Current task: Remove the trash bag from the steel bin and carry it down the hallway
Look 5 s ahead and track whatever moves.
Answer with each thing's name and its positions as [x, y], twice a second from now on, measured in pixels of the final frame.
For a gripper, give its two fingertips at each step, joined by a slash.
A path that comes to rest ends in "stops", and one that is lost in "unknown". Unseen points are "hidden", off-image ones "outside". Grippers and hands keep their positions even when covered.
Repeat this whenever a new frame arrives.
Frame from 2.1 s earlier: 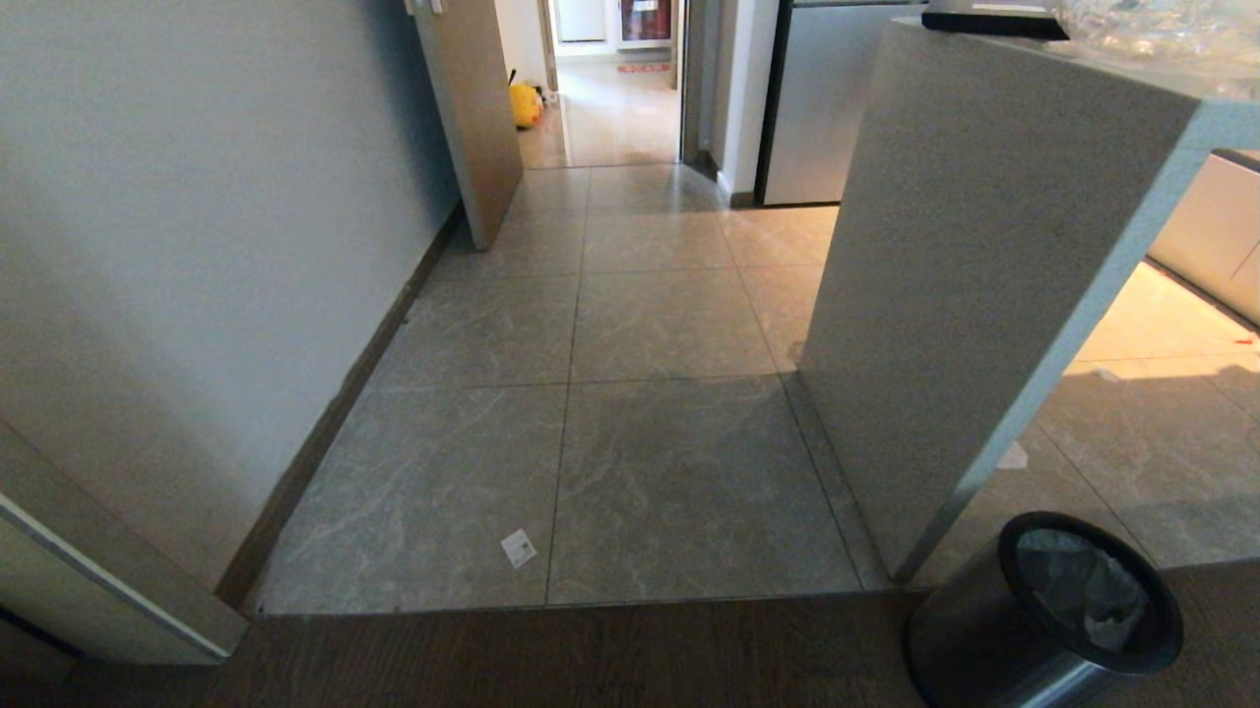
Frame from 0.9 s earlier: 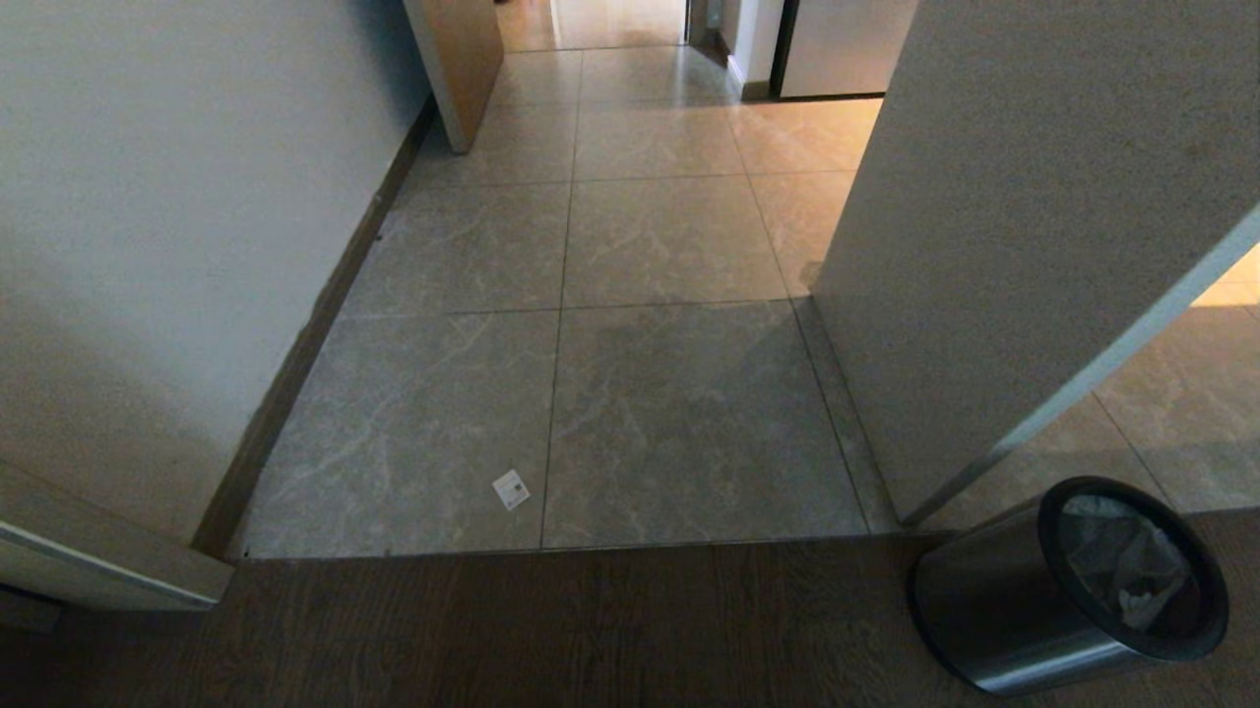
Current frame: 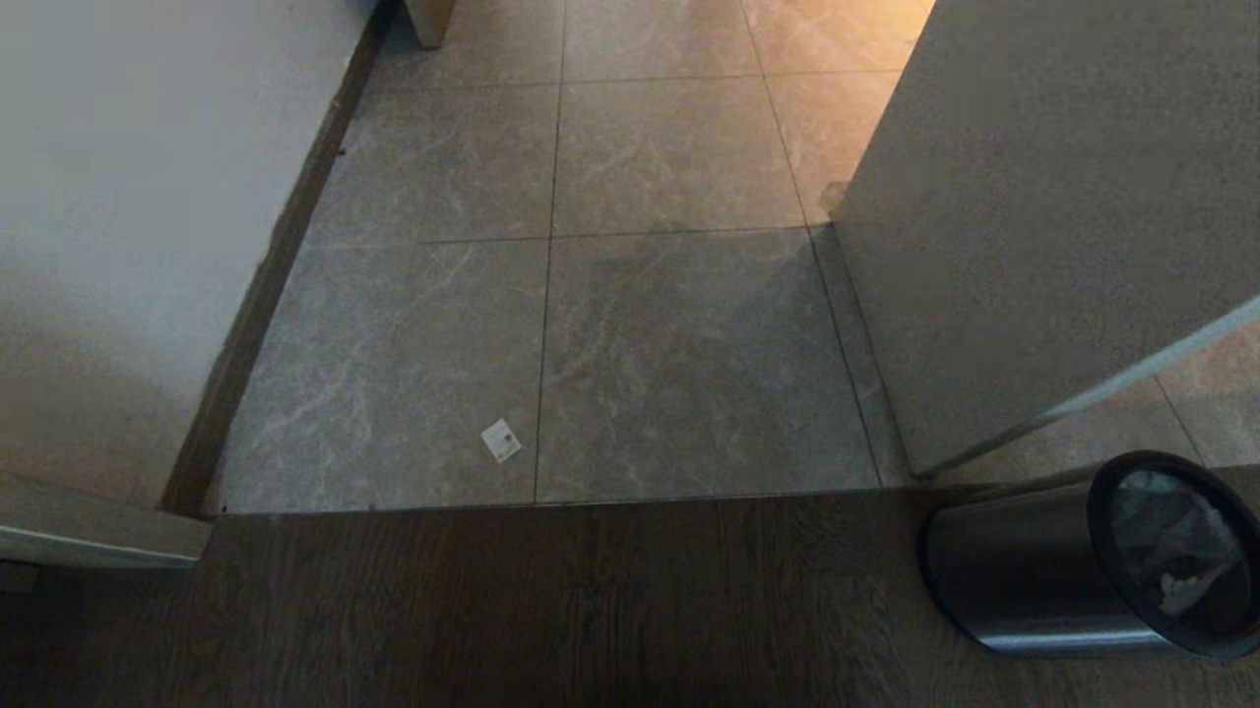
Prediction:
translucent white trash bag: [1165, 553] [1189, 545] stops
robot's right gripper: outside outside outside outside outside outside outside outside outside [1231, 594]/outside [1229, 604]/outside

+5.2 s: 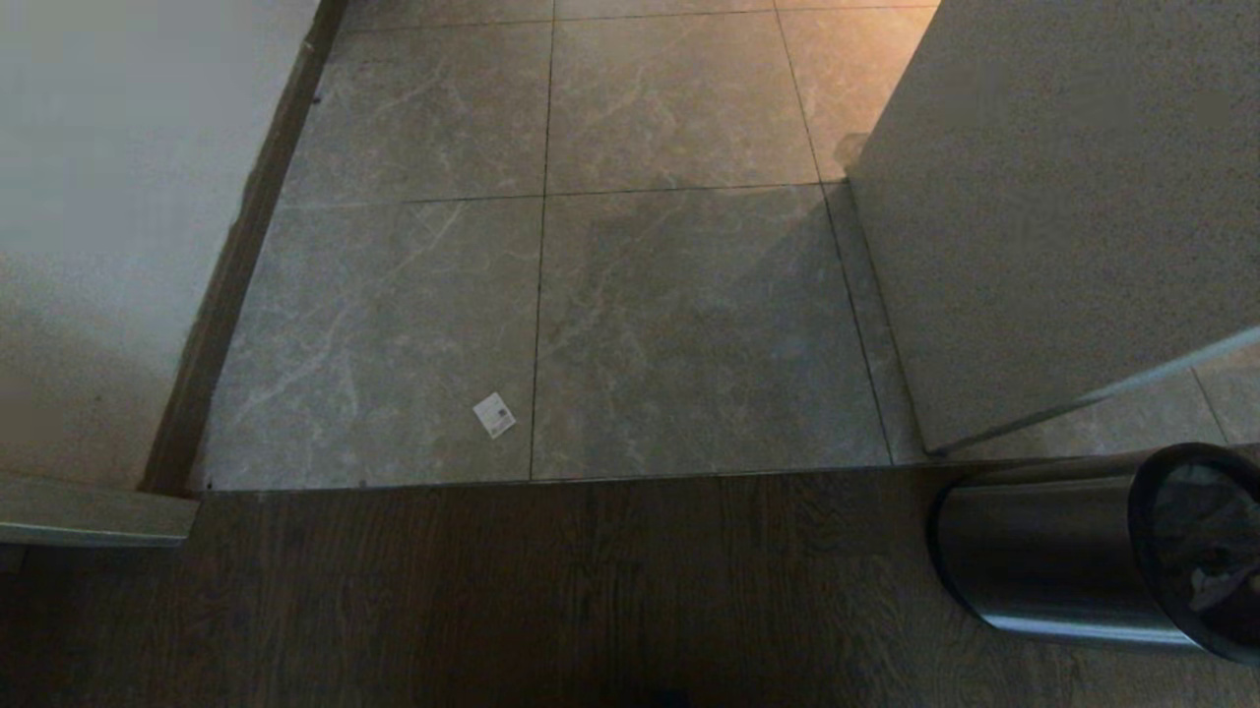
steel bin sleeve with black rim: [1114, 551] [1133, 550] [1155, 546] [1192, 532] [1225, 528] [1245, 531] [1254, 544] [1258, 562] hidden hidden hidden
steel bin with black base: [1105, 551] [1110, 552] [1114, 550] [1111, 537] [1110, 535] [1112, 538] [1119, 543] [1134, 551] stops
robot's right gripper: [1236, 608]/outside outside outside outside outside outside outside stops

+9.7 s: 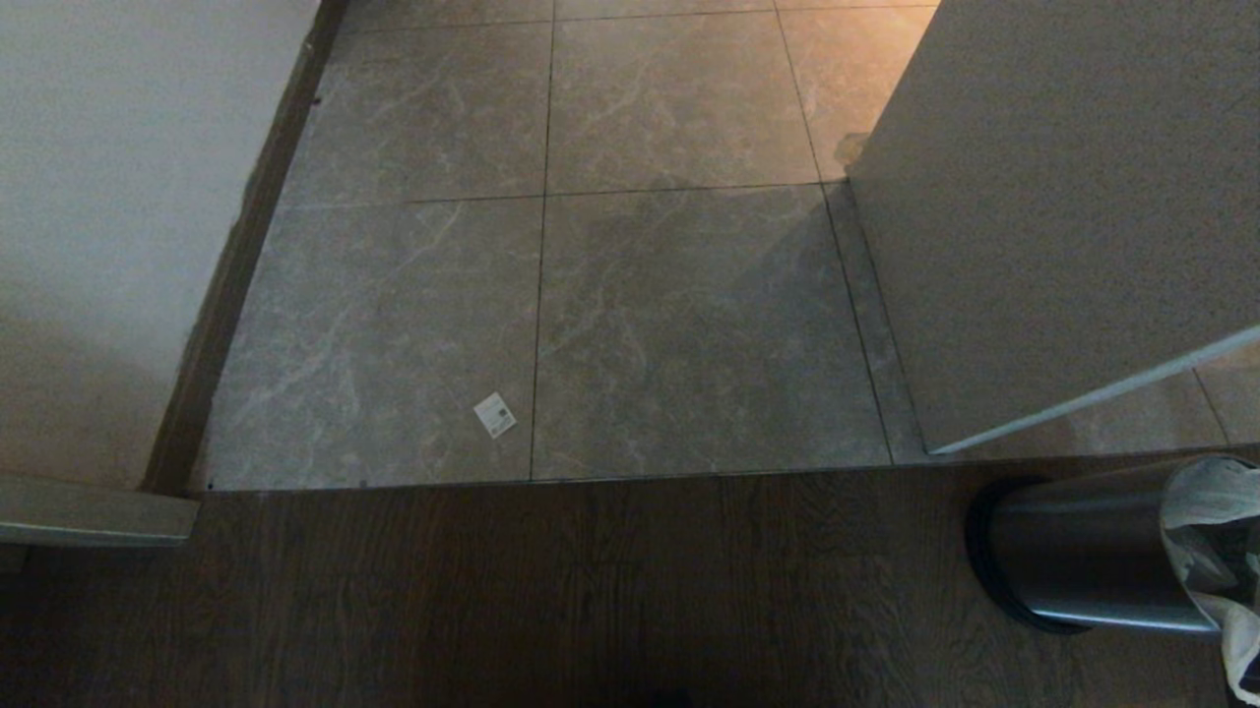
robot's right gripper: outside outside outside [1244, 703]/outside [1236, 680]/outside [1221, 668]/outside [1221, 675]/outside [1232, 685]/outside [1244, 693]/outside outside outside

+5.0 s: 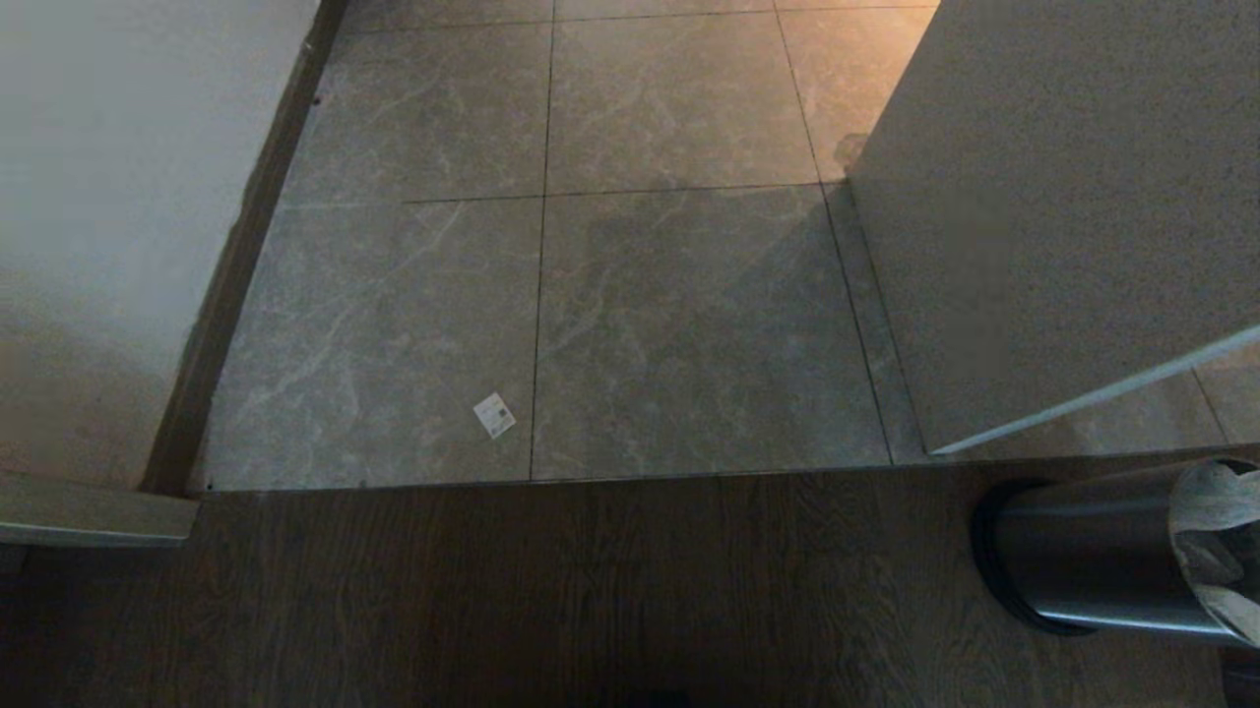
robot's right gripper: outside outside outside outside outside [1249, 525]/outside [1249, 516]/outside outside outside outside outside

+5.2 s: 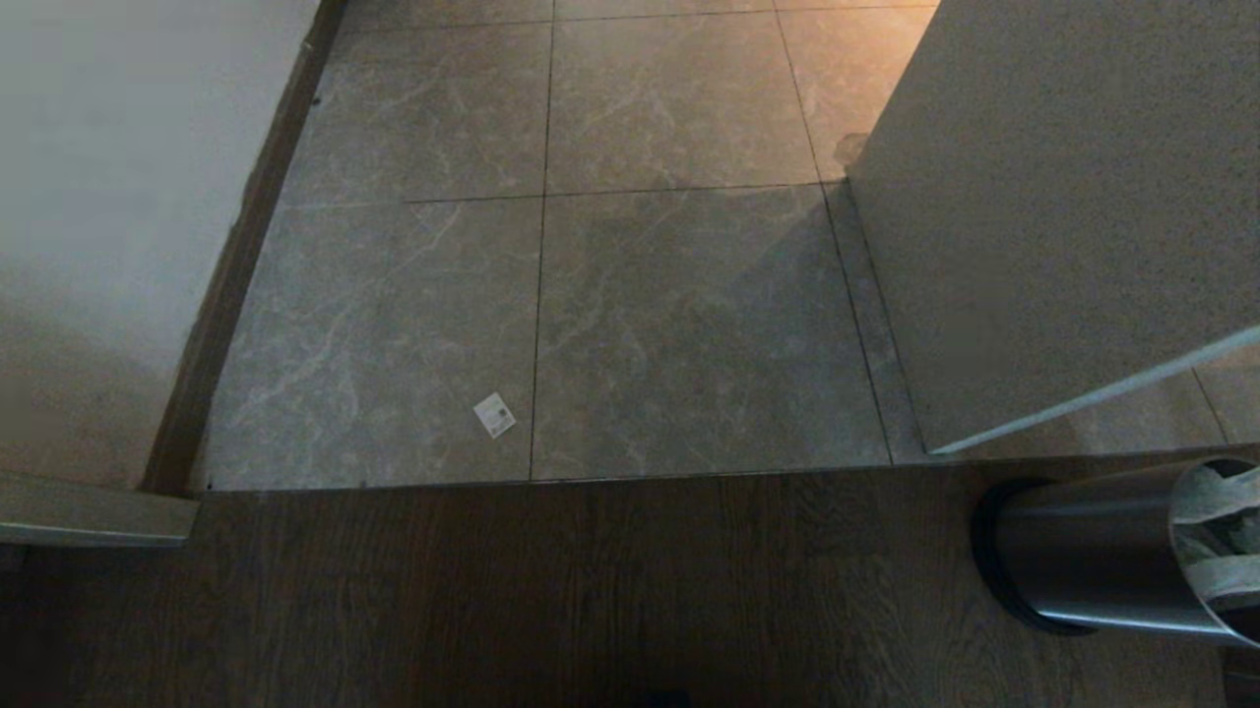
robot's right gripper: outside outside [1257, 544]/outside [1226, 523]/outside [1214, 507]/outside [1196, 500]/[1243, 440] [1209, 481]/[1216, 472] [1227, 485]/[1228, 484] outside outside outside

